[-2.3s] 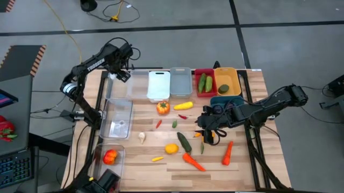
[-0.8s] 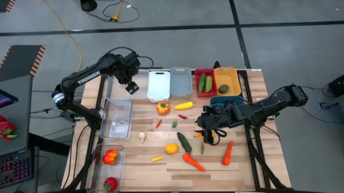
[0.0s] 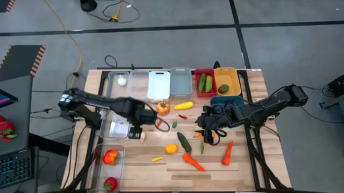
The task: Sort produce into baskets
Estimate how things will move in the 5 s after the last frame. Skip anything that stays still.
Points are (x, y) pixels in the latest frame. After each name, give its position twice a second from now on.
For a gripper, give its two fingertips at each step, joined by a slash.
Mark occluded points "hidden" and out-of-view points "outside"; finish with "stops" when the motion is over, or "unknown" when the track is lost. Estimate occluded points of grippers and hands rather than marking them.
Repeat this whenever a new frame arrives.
robot's left gripper: (141, 119)/(140, 129) (144, 128)/(142, 136) (146, 129)/(143, 137) (144, 130)/(141, 138) (145, 132)/(143, 137) (145, 132)/(143, 139) (147, 132)/(145, 140) (153, 132)/(151, 140) (152, 136)/(151, 140) (150, 119)/(149, 124) (135, 89)/(136, 94)

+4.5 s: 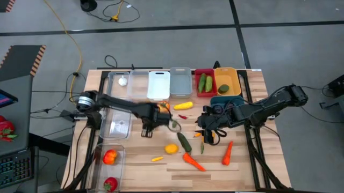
robot's left gripper: (150, 119)/(149, 124) (135, 89)/(136, 94) (118, 82)/(121, 86) (116, 81)/(119, 85) (114, 79)/(120, 85) (114, 78)/(120, 85) (126, 72)/(132, 78) (141, 84)/(146, 92) (157, 104)/(159, 114) (162, 114)/(164, 125) (164, 117)/(166, 127)
robot's right gripper: (195, 132)/(195, 122) (195, 132)/(195, 122) (195, 132)/(195, 122) (195, 132)/(195, 122) (192, 127)/(193, 118) (188, 118)/(189, 108) (188, 116)/(189, 106) (189, 118)/(190, 105) (188, 117)/(190, 103) (188, 113)/(189, 101) (187, 111)/(188, 100)

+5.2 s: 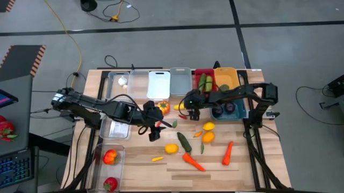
large yellow corn cob: (184, 106) (184, 106) (178, 106) (173, 108) (168, 111) (166, 112) (165, 112) (164, 109) hidden hidden hidden
robot's left gripper: (164, 117)/(166, 127) (164, 117)/(166, 127) (163, 117)/(165, 127) (159, 111)/(161, 121) (159, 108)/(160, 118) (158, 108)/(159, 118) (158, 110)/(159, 115) (157, 108)/(158, 114) (144, 91)/(145, 96) (132, 77)/(135, 81) (131, 74)/(136, 80)
robot's right gripper: (188, 111)/(189, 101) (188, 112)/(188, 104) (183, 110)/(183, 105) (176, 110)/(176, 104) (169, 115)/(168, 108) (165, 118)/(165, 111) (165, 118)/(165, 110) (165, 117)/(165, 107) (169, 110)/(170, 100) (172, 109)/(174, 100) (172, 111)/(173, 101)

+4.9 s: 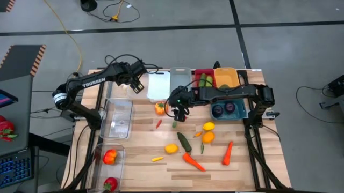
robot's left gripper: (130, 75)/(134, 81) (141, 79)/(146, 86) (151, 107)/(153, 115) (156, 137)/(156, 146) (157, 147)/(157, 156) (160, 153)/(160, 162) (158, 154)/(158, 163) (158, 157)/(158, 160) (158, 157)/(158, 159) (158, 136)/(158, 138) (145, 99)/(146, 101)
robot's right gripper: (172, 111)/(173, 101) (174, 112)/(175, 102) (182, 117)/(183, 107) (189, 124)/(190, 114) (187, 127)/(188, 117) (186, 127)/(187, 117) (185, 127)/(186, 117) (185, 127)/(186, 117) (185, 128)/(185, 118) (185, 130)/(185, 120) (181, 130)/(182, 120)

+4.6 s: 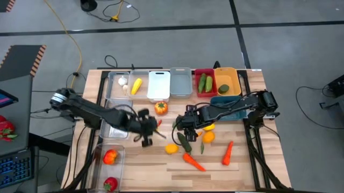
robot's left gripper: (156, 128)/(157, 130) (143, 94)/(144, 96) (136, 82)/(138, 85) (137, 83)/(140, 89) (138, 84)/(140, 89) (138, 84)/(141, 89) (146, 76)/(149, 82) (154, 77)/(156, 83) (155, 81)/(157, 88) (156, 83)/(158, 90) (155, 84)/(157, 91)
robot's right gripper: (184, 130)/(185, 120) (180, 130)/(181, 120) (180, 130)/(181, 120) (180, 132)/(181, 122) (178, 135)/(179, 123) (176, 137)/(177, 123) (175, 144)/(175, 130) (172, 154)/(171, 139) (170, 156)/(169, 142) (171, 156)/(170, 142) (171, 152)/(170, 144)

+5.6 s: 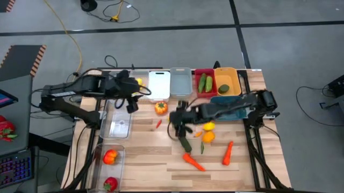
robot's left gripper: (141, 88)/(143, 95) (134, 94)/(135, 102) (134, 95)/(135, 103) (134, 95)/(135, 103) (134, 95)/(136, 103) (134, 94)/(136, 104) (136, 89)/(140, 106) (149, 101)/(152, 117) (155, 104)/(163, 116) (157, 103)/(167, 112) (158, 104)/(169, 111)
robot's right gripper: (172, 124)/(173, 115) (177, 91)/(181, 83) (180, 85)/(184, 78) (180, 86)/(185, 79) (179, 87)/(185, 78) (179, 87)/(185, 77) (182, 88)/(189, 78) (188, 87)/(194, 76) (201, 90)/(207, 79) (204, 93)/(210, 81) (204, 93)/(210, 81)

